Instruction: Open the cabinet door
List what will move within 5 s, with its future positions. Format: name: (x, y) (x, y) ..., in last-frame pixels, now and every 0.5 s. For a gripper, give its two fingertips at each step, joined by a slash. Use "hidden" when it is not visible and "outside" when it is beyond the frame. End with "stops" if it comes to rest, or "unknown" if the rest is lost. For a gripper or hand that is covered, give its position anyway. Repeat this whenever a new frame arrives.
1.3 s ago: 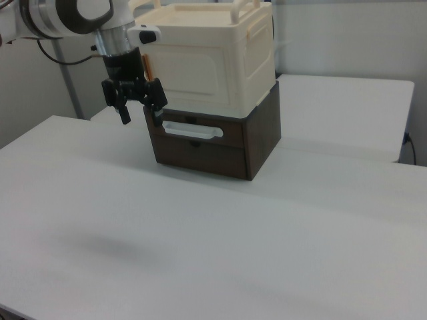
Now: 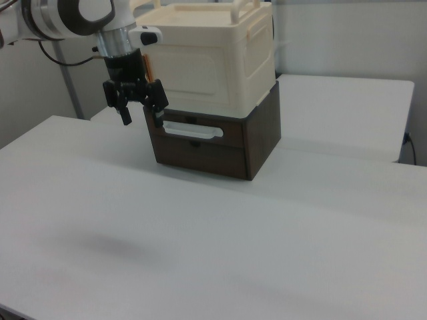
gripper: (159, 126)/(130, 124) (172, 121)/(144, 119) (173, 94)/(144, 93) (157, 67)/(130, 67) (153, 60)/(127, 57) (157, 59)/(132, 59) (155, 59)/(135, 60) (151, 60)/(137, 61) (152, 65)/(143, 65) (150, 74)/(145, 74) (151, 73)/(141, 73)

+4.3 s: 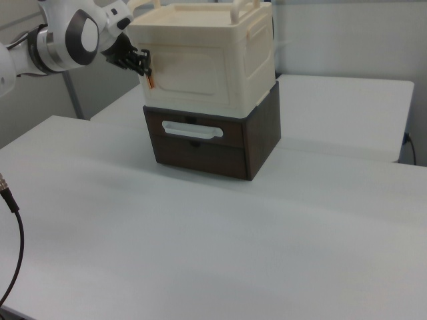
cream cabinet door with copper handle: (186, 74) (186, 74) (186, 74) (186, 74) (186, 74) (184, 75) (182, 78) (178, 83) (177, 88) (184, 92) (202, 97)
gripper: (150, 73)/(144, 74) (152, 74)/(142, 74) (151, 71)/(141, 70) (151, 66)/(141, 66) (149, 67)/(144, 67) (148, 67)/(145, 67) (140, 77)/(136, 77) (129, 81)/(106, 80) (124, 44)/(97, 45) (138, 64)/(112, 65) (164, 82)/(136, 85)

